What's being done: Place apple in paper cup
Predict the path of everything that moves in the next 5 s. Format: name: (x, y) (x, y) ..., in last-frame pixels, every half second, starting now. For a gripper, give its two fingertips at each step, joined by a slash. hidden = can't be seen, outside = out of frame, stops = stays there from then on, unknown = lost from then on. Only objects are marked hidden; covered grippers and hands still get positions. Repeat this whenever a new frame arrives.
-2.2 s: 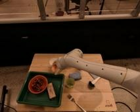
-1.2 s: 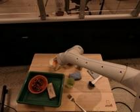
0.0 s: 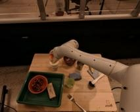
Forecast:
small orange-red apple: (52, 56) (52, 56) (52, 57) (53, 60) (54, 62) stops
robot's right gripper: (51, 57)/(50, 55) (52, 59)/(50, 52) (53, 62)/(49, 48) (53, 62)/(49, 48) (54, 62)/(50, 48) (55, 62)/(50, 48) stops

